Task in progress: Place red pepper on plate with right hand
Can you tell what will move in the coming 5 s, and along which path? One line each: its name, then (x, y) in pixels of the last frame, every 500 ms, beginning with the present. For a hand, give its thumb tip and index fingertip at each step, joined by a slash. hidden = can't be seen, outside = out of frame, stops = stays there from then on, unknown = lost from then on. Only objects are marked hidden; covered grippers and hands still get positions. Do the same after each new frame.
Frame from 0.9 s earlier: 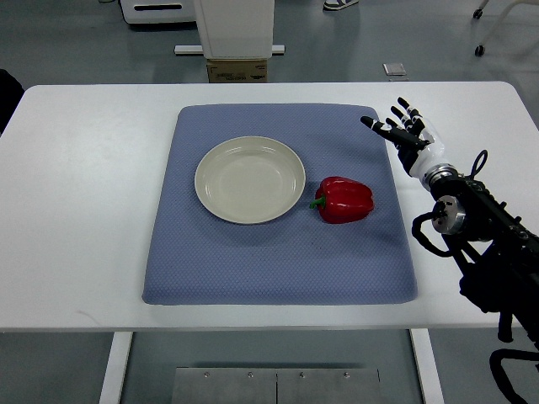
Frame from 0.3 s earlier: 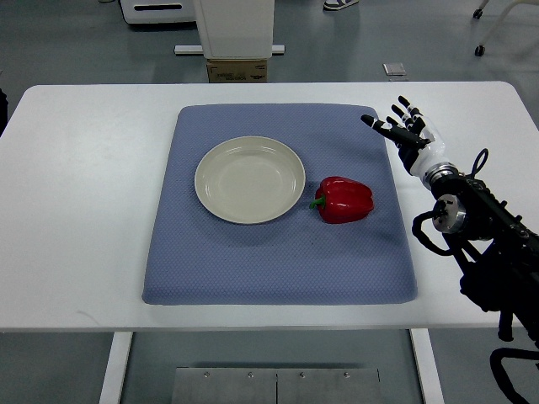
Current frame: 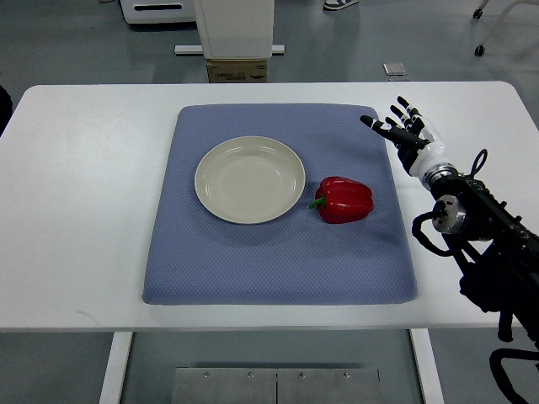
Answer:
right robot hand: (361, 119)/(398, 98) (360, 119)/(397, 99) (352, 124)/(389, 103) (358, 117)/(396, 94) (366, 112)/(404, 83) (350, 129)/(378, 81) (335, 163)/(339, 97) (336, 189)/(324, 119) (339, 206)/(321, 141) (343, 223)/(318, 162) (345, 222)/(321, 173)

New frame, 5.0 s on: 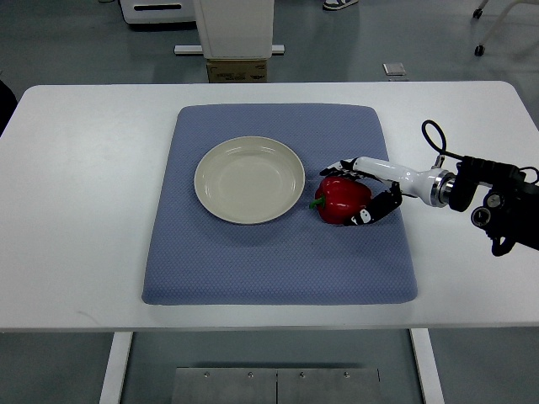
red bell pepper: (343, 200) (339, 195) (320, 166) (293, 166) (266, 165) (246, 166) (253, 173) (258, 177) stops
right robot hand: (345, 222)/(321, 173) (336, 213)/(316, 170) (317, 186)/(299, 141) (289, 184)/(272, 141) (261, 182)/(245, 140) (241, 183)/(225, 141) (248, 192)/(232, 146) (243, 194)/(228, 134) (257, 168)/(252, 97) (303, 132)/(320, 75) (333, 118)/(364, 82)

